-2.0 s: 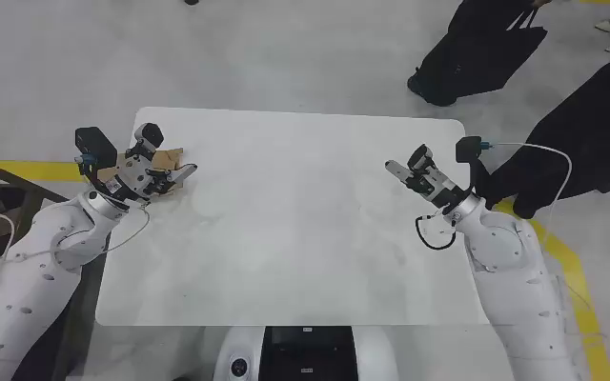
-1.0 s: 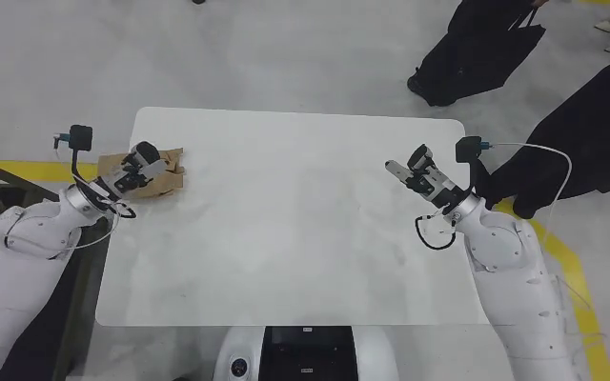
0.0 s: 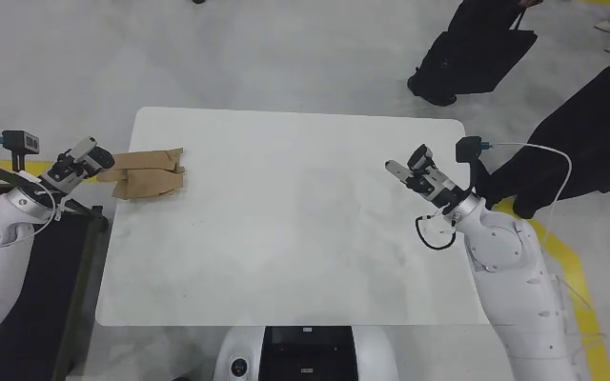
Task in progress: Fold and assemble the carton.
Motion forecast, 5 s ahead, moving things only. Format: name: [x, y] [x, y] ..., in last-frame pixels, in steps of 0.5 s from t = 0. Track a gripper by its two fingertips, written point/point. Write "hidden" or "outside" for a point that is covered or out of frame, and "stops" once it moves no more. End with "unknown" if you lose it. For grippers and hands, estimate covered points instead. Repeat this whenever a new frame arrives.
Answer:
brown cardboard carton: [145, 173] [145, 173] [145, 173] [145, 173] [144, 171] [144, 161] [164, 151] [211, 164] [228, 174] [239, 170] [255, 159]
robot's left gripper: [107, 153]/[90, 140] [76, 167]/[46, 142] [80, 188]/[61, 157] [106, 186]/[96, 154] [112, 170]/[109, 160] [100, 148]/[99, 148] [127, 123]/[127, 123] [184, 131]/[184, 131] [197, 139]/[197, 139] [208, 134]/[208, 134] [225, 125]/[224, 125]
robot's right gripper: [385, 165]/[409, 150] [385, 165]/[409, 150] [385, 165]/[409, 150] [385, 165]/[409, 150] [385, 165]/[409, 150] [385, 165]/[409, 150] [385, 165]/[409, 150] [385, 165]/[409, 150] [385, 165]/[409, 150] [364, 181]/[374, 172] [335, 195]/[330, 198]

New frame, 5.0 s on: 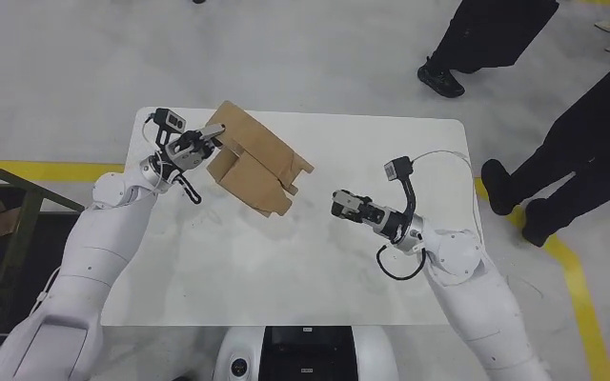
brown cardboard carton: [255, 159] [264, 161] [269, 162] [271, 162] [268, 158] [271, 160] [271, 160] [271, 162] [270, 164] [277, 182] [278, 199]
robot's left gripper: [225, 125]/[224, 125] [230, 127]/[230, 127] [241, 131]/[241, 130] [238, 130]/[237, 129] [234, 126]/[233, 126] [238, 130]/[238, 130] [237, 130]/[237, 130] [233, 128]/[233, 128] [231, 132]/[229, 131] [205, 141]/[173, 121] [216, 177]/[191, 151]
robot's right gripper: [335, 195]/[330, 198] [334, 197]/[324, 202] [300, 224]/[292, 224] [308, 208]/[297, 210] [304, 203]/[292, 206] [293, 198]/[286, 200] [284, 195]/[282, 198] [281, 192]/[281, 193] [285, 190]/[285, 190] [290, 200]/[290, 200] [295, 209]/[295, 209]

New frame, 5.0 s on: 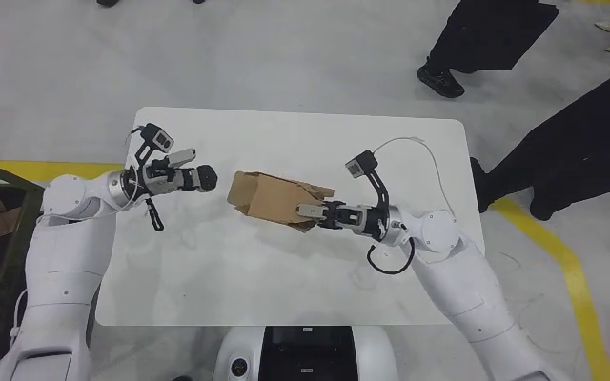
brown cardboard carton: [278, 199] [280, 200] [279, 209] [273, 214] [268, 213] [260, 209] [255, 204] [257, 202] [257, 205] [257, 210] [253, 210]
robot's left gripper: [216, 177]/[191, 151] [221, 183]/[197, 154] [222, 193]/[200, 165] [236, 209]/[216, 177] [239, 210]/[218, 177] [233, 196]/[202, 162] [230, 183]/[189, 148] [239, 196]/[210, 163] [243, 205]/[216, 172] [249, 213]/[224, 179] [246, 206]/[227, 181]
robot's right gripper: [295, 209]/[295, 209] [298, 208]/[298, 208] [296, 210]/[296, 210] [286, 211]/[286, 211] [281, 214]/[281, 214] [275, 220]/[275, 220] [271, 224]/[271, 225] [272, 213]/[272, 213] [275, 208]/[275, 208] [271, 217]/[271, 217] [272, 214]/[272, 214]

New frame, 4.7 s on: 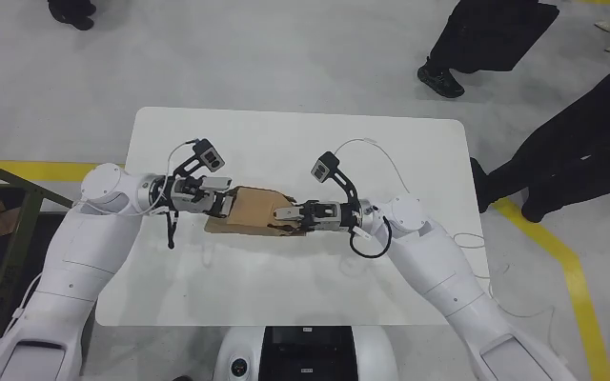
brown cardboard carton: [256, 211] [251, 209] [246, 207] [242, 205] [239, 203] [240, 205] [244, 206] [242, 205] [235, 200] [234, 190] [230, 193]
robot's left gripper: [250, 212]/[225, 181] [248, 206]/[238, 191] [248, 205]/[244, 197] [246, 205]/[246, 205] [245, 202]/[245, 201] [250, 207]/[250, 207] [256, 211]/[256, 211] [246, 196]/[246, 195] [239, 191]/[238, 190] [234, 187]/[234, 186] [230, 187]/[230, 187]
robot's right gripper: [272, 215]/[272, 215] [270, 213]/[270, 214] [267, 212]/[267, 212] [266, 210]/[266, 211] [278, 191]/[268, 210] [282, 189]/[264, 203] [266, 197]/[254, 209] [294, 184]/[274, 197] [288, 196]/[266, 209] [263, 214]/[242, 228] [275, 201]/[253, 215]

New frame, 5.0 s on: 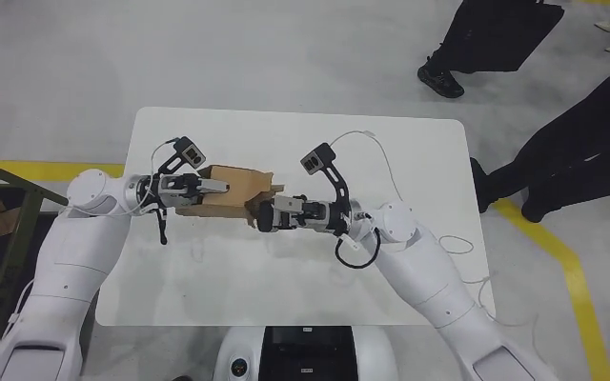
brown cardboard carton: [230, 193] [234, 200] [238, 205] [237, 209] [227, 194] [223, 185] [223, 187] [225, 191] [227, 195] [223, 194] [223, 199]
robot's left gripper: [230, 187]/[230, 187] [235, 192]/[235, 191] [241, 203]/[240, 202] [242, 210]/[241, 209] [221, 187]/[221, 186] [211, 176]/[211, 176] [221, 181]/[221, 181] [224, 183]/[224, 182] [228, 187]/[228, 186] [222, 182]/[222, 182] [228, 191]/[228, 190]
robot's right gripper: [275, 201]/[253, 215] [280, 201]/[256, 215] [289, 183]/[268, 191] [283, 193]/[266, 193] [311, 172]/[296, 184] [284, 196]/[280, 213] [262, 203]/[263, 218] [253, 205]/[259, 217] [244, 206]/[256, 217] [260, 198]/[265, 205] [280, 197]/[270, 187]

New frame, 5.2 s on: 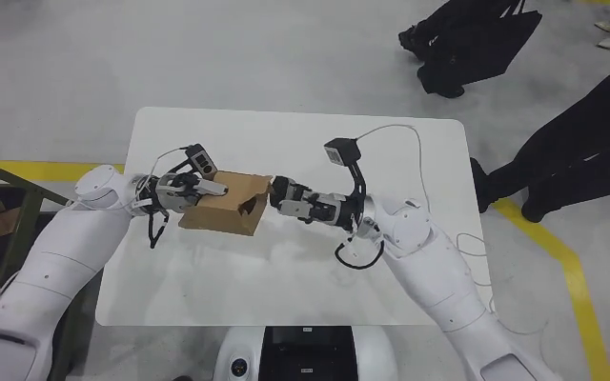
brown cardboard carton: [225, 203] [224, 199] [222, 192] [217, 173] [220, 182] [222, 189] stops
robot's left gripper: [229, 192]/[228, 191] [233, 193]/[233, 192] [223, 181]/[223, 180] [220, 163]/[219, 163] [222, 173]/[222, 172] [225, 181]/[224, 180] [226, 184]/[226, 184] [227, 186]/[227, 186] [224, 182]/[224, 181] stops
robot's right gripper: [282, 209]/[267, 189] [273, 223]/[255, 203] [288, 201]/[268, 188] [269, 235]/[245, 225] [271, 198]/[249, 193] [281, 185]/[255, 187] [284, 175]/[254, 189] [279, 176]/[246, 200] [281, 174]/[246, 199] [304, 157]/[260, 181] [293, 155]/[252, 188]

